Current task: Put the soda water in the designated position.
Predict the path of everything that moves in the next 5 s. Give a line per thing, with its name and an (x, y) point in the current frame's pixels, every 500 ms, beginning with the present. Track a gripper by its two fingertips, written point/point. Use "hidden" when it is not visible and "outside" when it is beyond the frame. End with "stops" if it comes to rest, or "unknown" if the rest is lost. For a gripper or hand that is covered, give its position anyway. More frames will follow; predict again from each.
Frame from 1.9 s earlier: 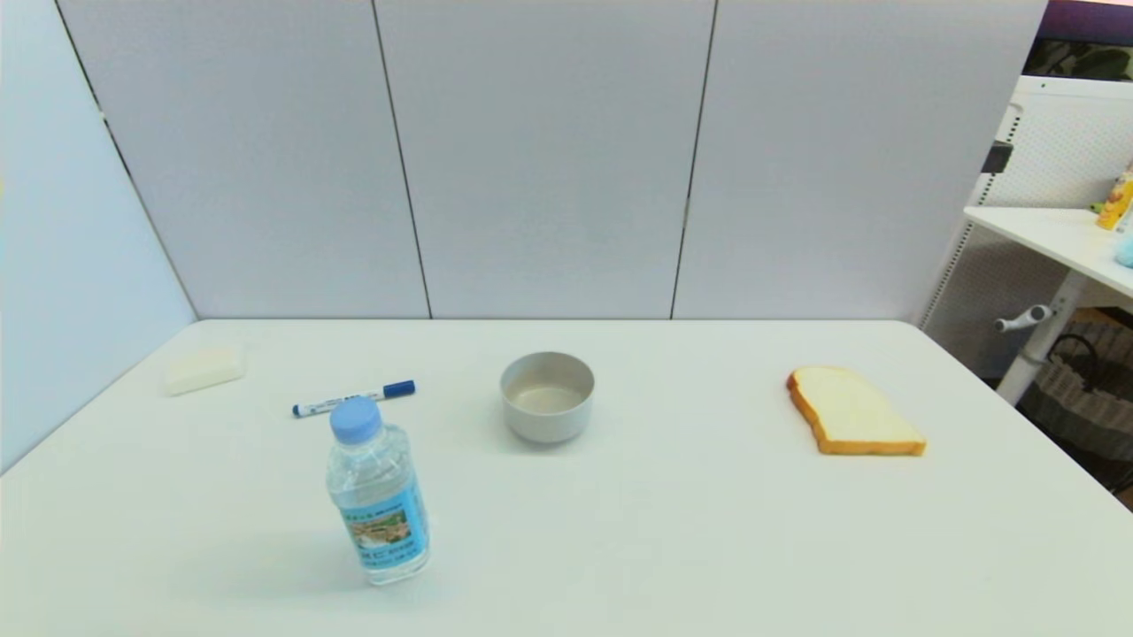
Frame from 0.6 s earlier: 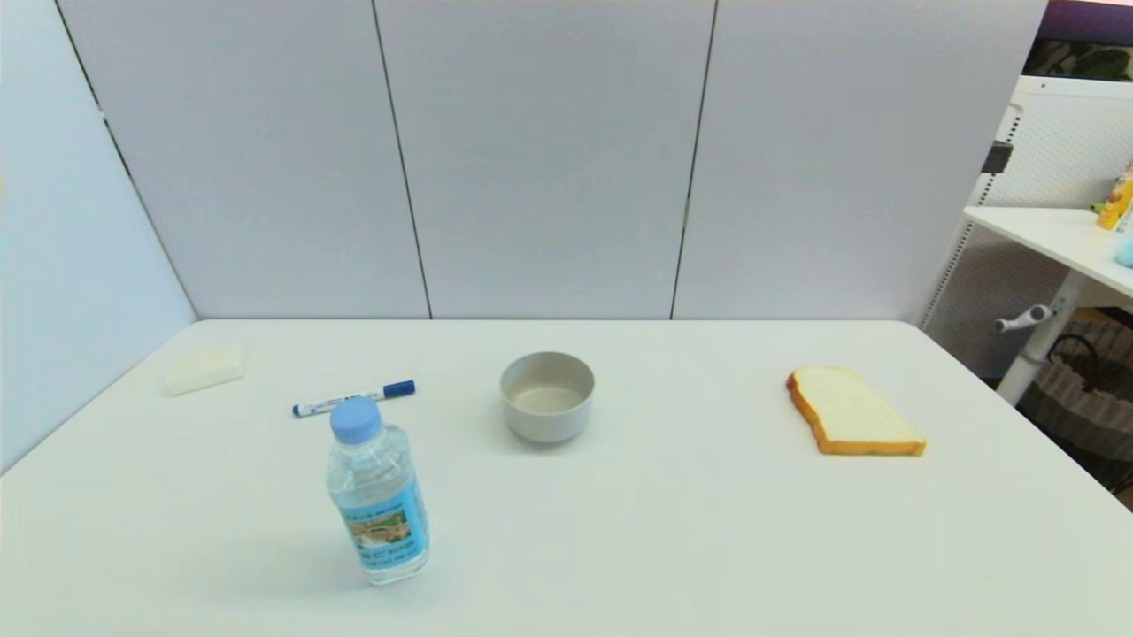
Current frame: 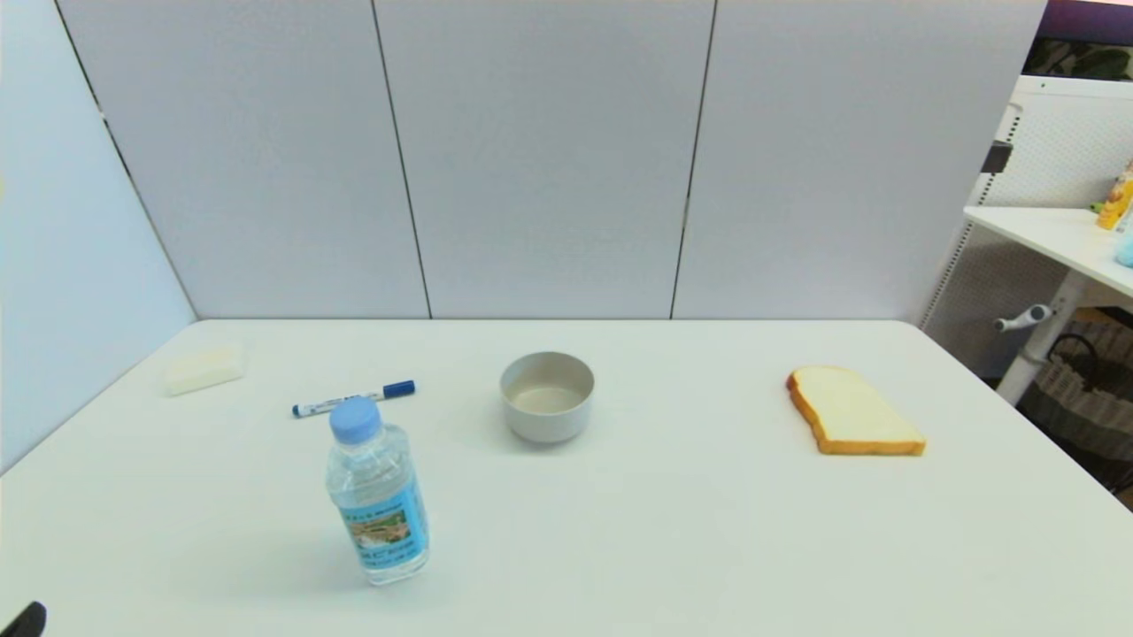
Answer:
clear water bottle with blue cap and label: (377, 494) (377, 494) (377, 494) (377, 494) (377, 494) (375, 488) (379, 458) (413, 373) (494, 311) (602, 297) (644, 309)
robot's left gripper: outside/(27, 606) (65, 393)/(153, 467) (266, 426)/(326, 504) (324, 430)/(384, 495) (364, 427)/(422, 484) (385, 431)/(423, 466) (390, 425)/(424, 456) (424, 323)/(459, 352) (525, 217)/(565, 238) (623, 231)/(669, 247) (652, 281)/(694, 299)

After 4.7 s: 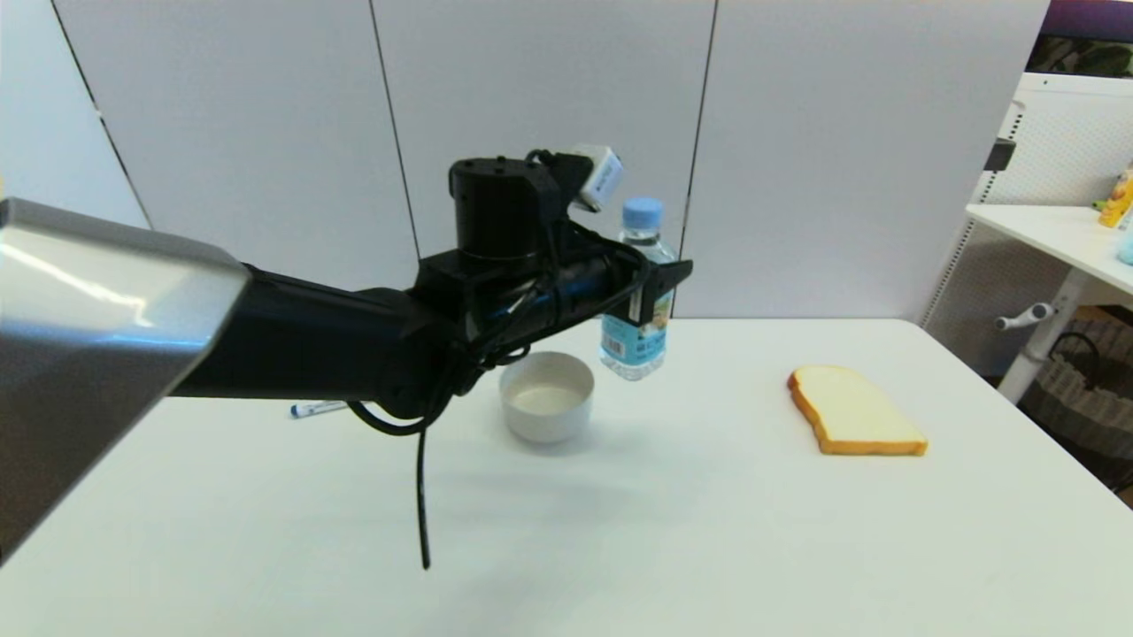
clear water bottle with blue cap and label: (637, 292) (647, 317) (656, 342) (660, 353) stops
robot's left gripper: (641, 256)/(686, 273) (656, 290)/(697, 308) (660, 302)/(699, 320) (660, 310)/(699, 327) (653, 307)/(708, 330) (638, 241)/(709, 264) (449, 166)/(539, 186) (133, 306)/(252, 329) outside/(114, 566) outside outside

